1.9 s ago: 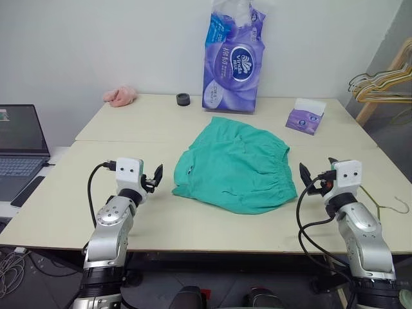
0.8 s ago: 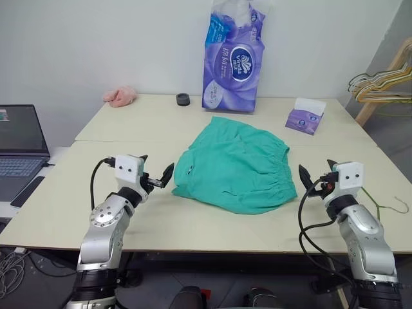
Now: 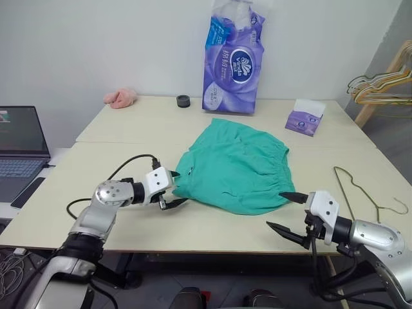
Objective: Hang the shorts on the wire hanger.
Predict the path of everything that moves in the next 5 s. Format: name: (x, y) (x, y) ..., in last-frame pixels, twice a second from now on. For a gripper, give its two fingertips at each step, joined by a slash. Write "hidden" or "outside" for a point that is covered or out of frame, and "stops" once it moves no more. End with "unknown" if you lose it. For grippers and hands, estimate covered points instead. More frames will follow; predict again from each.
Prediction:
green shorts: (236, 167) (235, 167) (234, 168) (232, 168) (227, 185) (223, 203) (222, 205) (221, 207) (220, 208) (218, 207) (222, 207)
olive green wire hanger: (365, 208) (360, 206) (357, 205) (355, 204) (355, 203) (354, 203) (353, 201) (351, 199) (349, 197) (346, 196) (345, 198)
left gripper: (180, 174)/(189, 198) (196, 180)/(200, 194) (195, 186)/(197, 191) (194, 190)/(195, 192) (185, 220)/(187, 224) (183, 243)/(185, 250) (199, 221)/(201, 236) (214, 199)/(216, 222) (224, 193)/(224, 220) (227, 196)/(227, 223) (230, 190)/(232, 216)
right gripper: (279, 194)/(266, 221) (283, 196)/(270, 223) (279, 187)/(279, 213) (279, 190)/(282, 201) (282, 207)/(285, 210) (290, 224)/(292, 229) (319, 214)/(309, 217) (348, 203)/(327, 206) (370, 202)/(347, 202) (364, 203)/(347, 204) (356, 204)/(350, 205)

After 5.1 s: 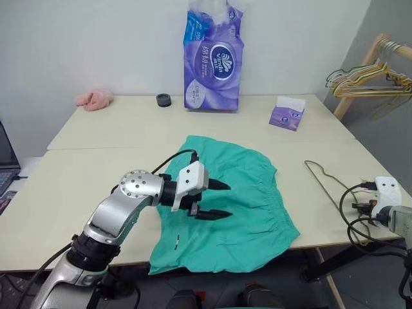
olive green wire hanger: (344, 198) (319, 176) (293, 158) (256, 145) (234, 154) (233, 154) (232, 154) (233, 169) (243, 183) (245, 189) (246, 187)
left gripper: (231, 188)/(233, 214) (204, 149)/(215, 169) (189, 126)/(204, 142) (191, 147)/(200, 165) (207, 171)/(213, 191) (209, 178)/(212, 190) (210, 183)/(212, 188) (203, 188)/(205, 192) (208, 195)/(208, 199) (211, 194)/(211, 201) (216, 189)/(214, 203)
right gripper: (354, 204)/(351, 205) (333, 173)/(331, 175) (309, 147)/(308, 149) (278, 136)/(277, 140) (256, 144)/(256, 147) (260, 141)/(256, 155) (267, 137)/(258, 164) (291, 162)/(281, 187) (274, 182)/(269, 207) (269, 197)/(266, 207) (269, 203)/(268, 207)

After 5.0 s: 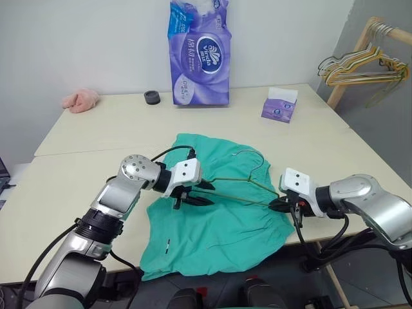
green shorts: (216, 207) (216, 207) (216, 207) (216, 207) (216, 206) (217, 202) (213, 206) (209, 209) (207, 210) stops
olive green wire hanger: (246, 187) (298, 174) (322, 195) (305, 194) (290, 188) (281, 170) (260, 169) (246, 174) (238, 176) (234, 178) (230, 178)
left gripper: (216, 189)/(214, 203) (177, 140)/(185, 155) (194, 167)/(198, 184) (192, 167)/(196, 185) (191, 166)/(195, 183) (190, 157)/(196, 173) (201, 143)/(202, 168) (211, 145)/(207, 174) (213, 163)/(210, 182) (209, 180)/(209, 185) (206, 182)/(207, 185)
right gripper: (269, 203)/(268, 207) (313, 205)/(312, 207) (328, 229)/(327, 232) (312, 228)/(311, 230) (296, 220)/(295, 222) (284, 198)/(283, 200) (274, 196)/(273, 199) (267, 197)/(266, 200) (264, 196)/(263, 200) (265, 193)/(264, 202) (288, 193)/(283, 211)

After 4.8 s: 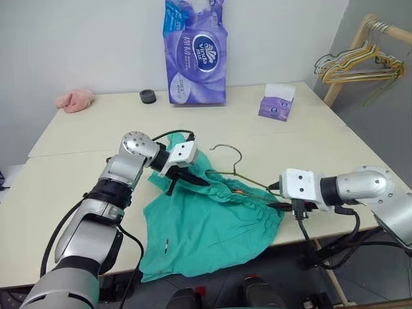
green shorts: (206, 211) (205, 210) (206, 209) (209, 209) (213, 209) (218, 211) (222, 213) (228, 212) (233, 212) stops
olive green wire hanger: (232, 180) (229, 175) (230, 175) (228, 175) (228, 174) (230, 179) (231, 183) (235, 184) (239, 184) (241, 184) (242, 184)
left gripper: (209, 182)/(210, 185) (202, 182)/(203, 184) (204, 181)/(205, 184) (202, 182)/(203, 185) (200, 184)/(202, 186) (200, 189)/(201, 191) (200, 191)/(201, 193) (204, 187)/(205, 190) (208, 183)/(210, 186) (211, 183)/(212, 186) (212, 183)/(213, 186)
right gripper: (266, 189)/(266, 205) (320, 200)/(310, 220) (289, 209)/(276, 221) (282, 210)/(275, 215) (289, 209)/(286, 211) (296, 209)/(293, 211) (296, 202)/(292, 207) (287, 192)/(282, 203) (278, 182)/(272, 199) (279, 181)/(271, 204) (276, 188)/(268, 208)

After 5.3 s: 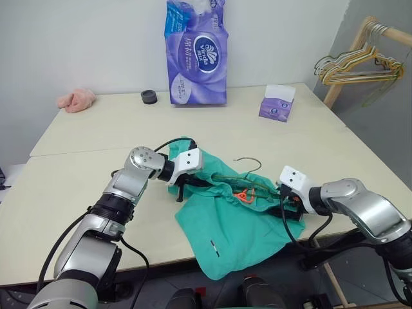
green shorts: (234, 212) (234, 211) (237, 208) (241, 209) (244, 209) (247, 210) (268, 207) (289, 204) (324, 197) (365, 192) (406, 187)
olive green wire hanger: (243, 184) (243, 179) (248, 171) (251, 171) (254, 172) (256, 172) (290, 165) (324, 158) (373, 145) hidden hidden
left gripper: (212, 183)/(214, 186) (212, 179)/(214, 182) (203, 153)/(212, 171) (203, 156)/(209, 170) (203, 158)/(207, 168) (205, 157)/(207, 167) (222, 151)/(225, 168) (238, 146)/(242, 170) (274, 133)/(281, 165) (304, 131)/(310, 169) (334, 129)/(339, 173)
right gripper: (274, 191)/(265, 211) (273, 194)/(268, 205) (279, 194)/(277, 198) (281, 195)/(279, 198) (283, 195)/(281, 198) (285, 195)/(283, 198) (309, 194)/(307, 197) (333, 194)/(331, 196) (368, 187)/(366, 190) outside outside

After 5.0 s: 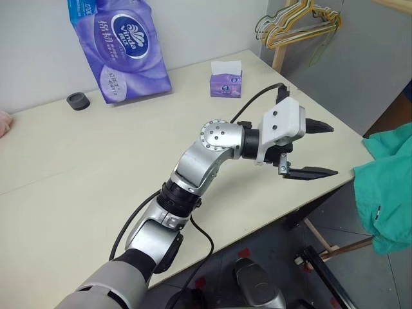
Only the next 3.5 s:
green shorts: (406, 187) (406, 188) (406, 190) (405, 188) (404, 187) (406, 219) (408, 251) (409, 274)
left gripper: (334, 129)/(339, 173) (344, 130)/(349, 175) (355, 131)/(361, 177) (361, 127)/(368, 173) (366, 122)/(375, 167) (294, 124)/(309, 156) (221, 127)/(244, 144) (172, 142)/(196, 147)
right gripper: outside outside outside outside outside outside (280, 142)/(256, 158) (272, 139)/(249, 153)

